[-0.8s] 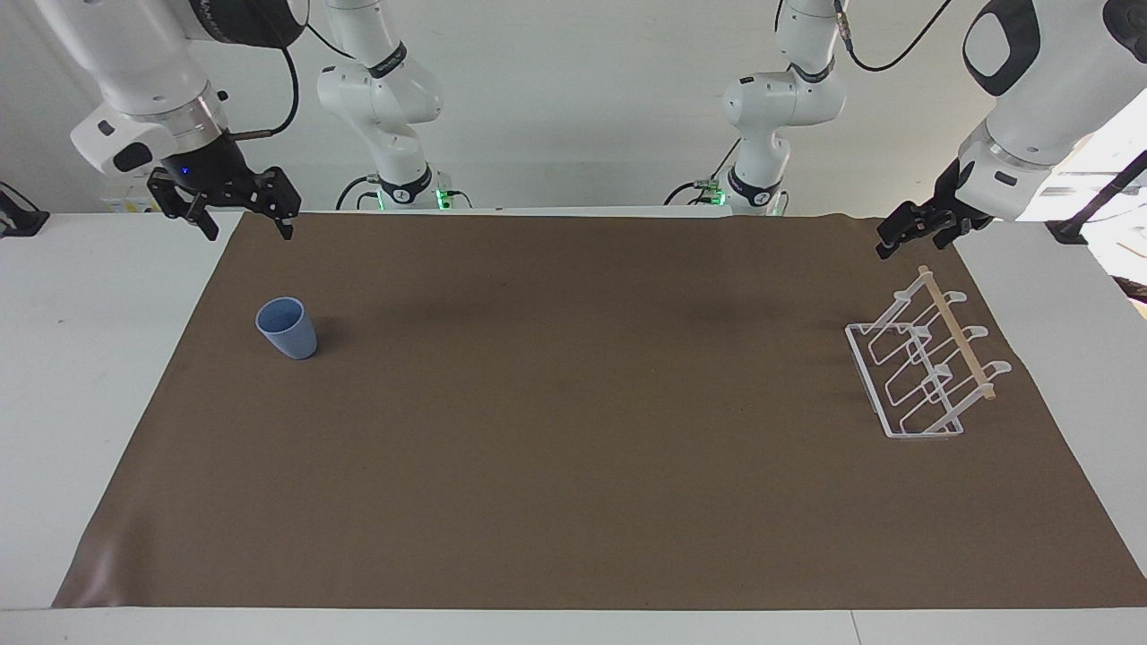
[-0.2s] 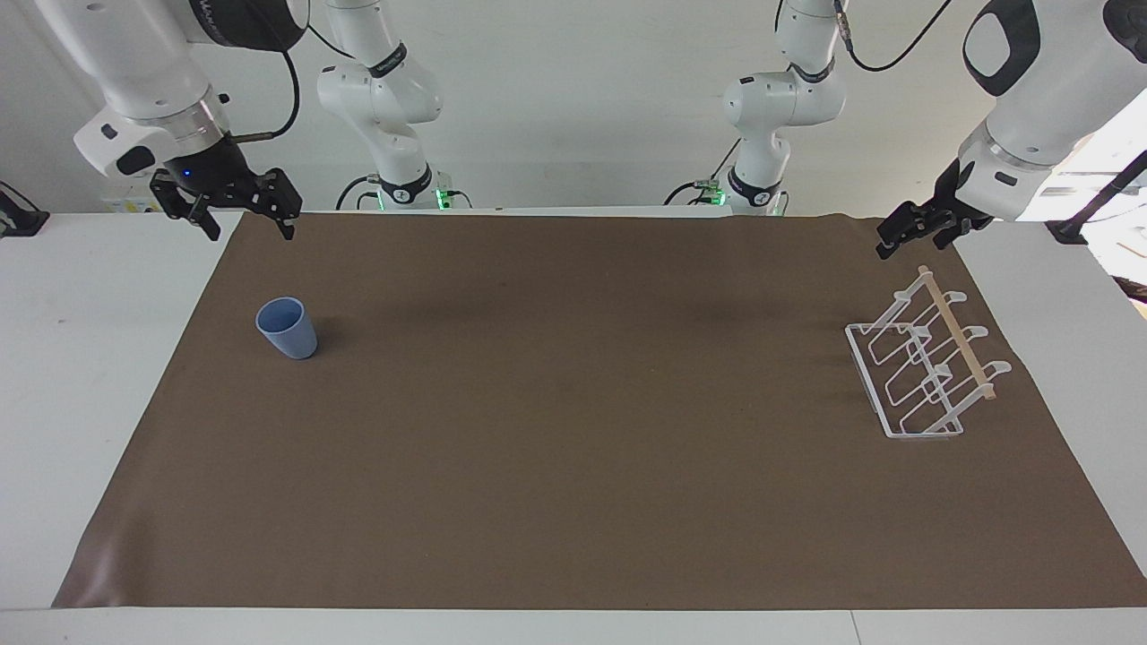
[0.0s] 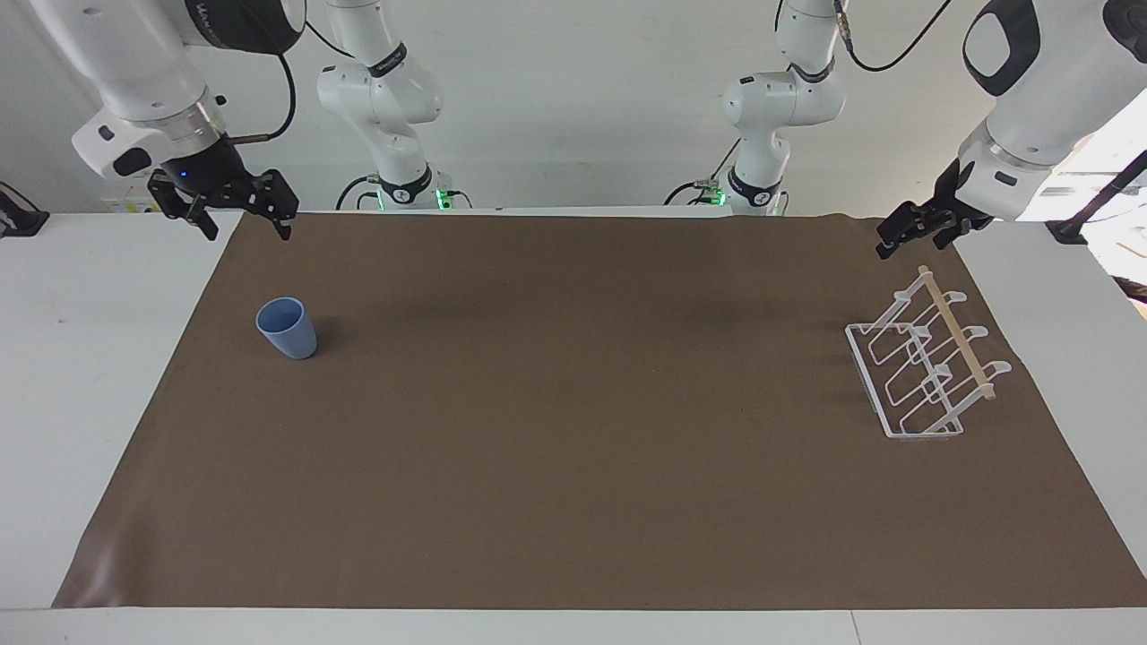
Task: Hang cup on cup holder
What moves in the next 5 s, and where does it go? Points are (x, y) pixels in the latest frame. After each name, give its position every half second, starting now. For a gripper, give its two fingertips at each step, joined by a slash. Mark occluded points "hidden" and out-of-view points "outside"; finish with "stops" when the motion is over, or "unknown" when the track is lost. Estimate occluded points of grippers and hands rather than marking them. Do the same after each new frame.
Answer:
blue cup: (287, 328) (287, 328) (287, 328) (287, 328) (285, 328) (365, 301) (527, 271) (615, 256) (663, 245) (675, 240) (675, 238)
robot's left gripper: (885, 252)/(938, 243) (885, 252)/(938, 243) (885, 252)/(937, 243) (885, 252)/(938, 243) (888, 255)/(941, 245) (888, 255)/(940, 246) (881, 268)/(928, 251) (801, 276)/(812, 238) (733, 264)/(728, 217) (688, 261)/(687, 214) (678, 272)/(676, 233)
robot's right gripper: (217, 235)/(285, 235) (200, 299)/(259, 290) (222, 318)/(272, 310) (245, 325)/(282, 321) (265, 332)/(271, 331) (328, 313)/(330, 312) (509, 282)/(511, 281) (630, 259)/(632, 258) (653, 252)/(655, 251) stops

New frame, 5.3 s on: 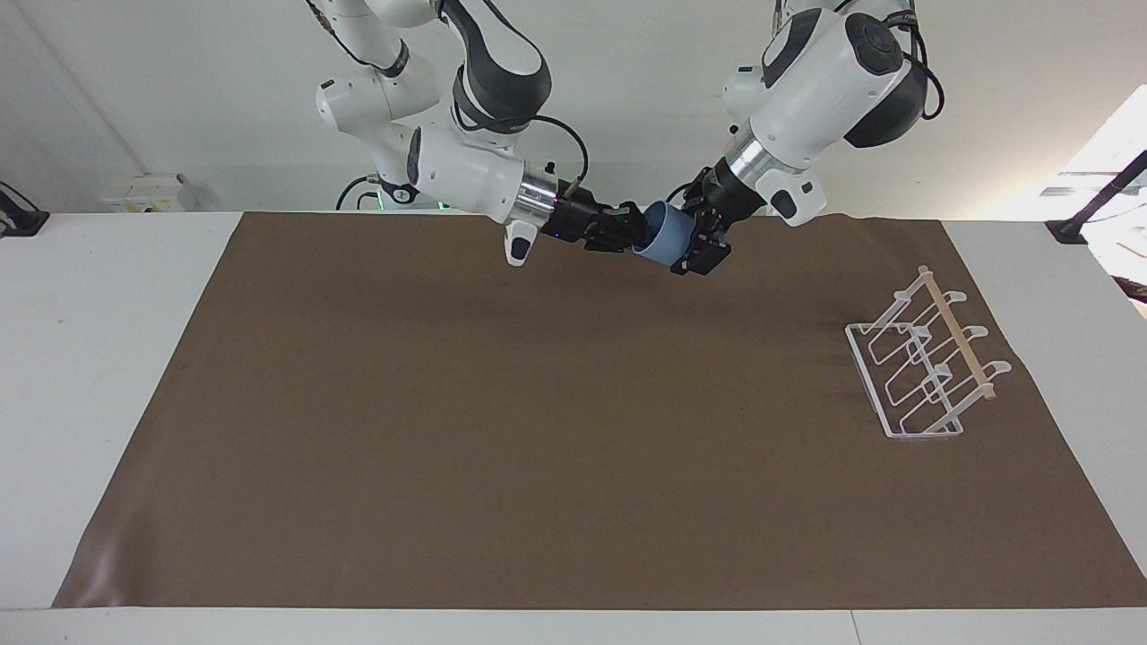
blue cup: (676, 237) (704, 246) (817, 278) (918, 320) (959, 353) (959, 354) (956, 353) (938, 373) (921, 385) stops
robot's left gripper: (678, 270)/(676, 233) (703, 277)/(701, 241) (823, 307)/(821, 271) (928, 351)/(932, 305) (986, 383)/(978, 336) (986, 378)/(976, 333) (977, 375)/(967, 331) (983, 382)/(969, 328) (992, 377)/(973, 321) (1008, 327)/(1001, 267) (982, 319)/(992, 264)
robot's right gripper: (660, 248)/(662, 247) (643, 264)/(663, 252) (561, 302)/(592, 283) (438, 336)/(485, 325) (294, 254)/(360, 254) (245, 211)/(314, 216) stops

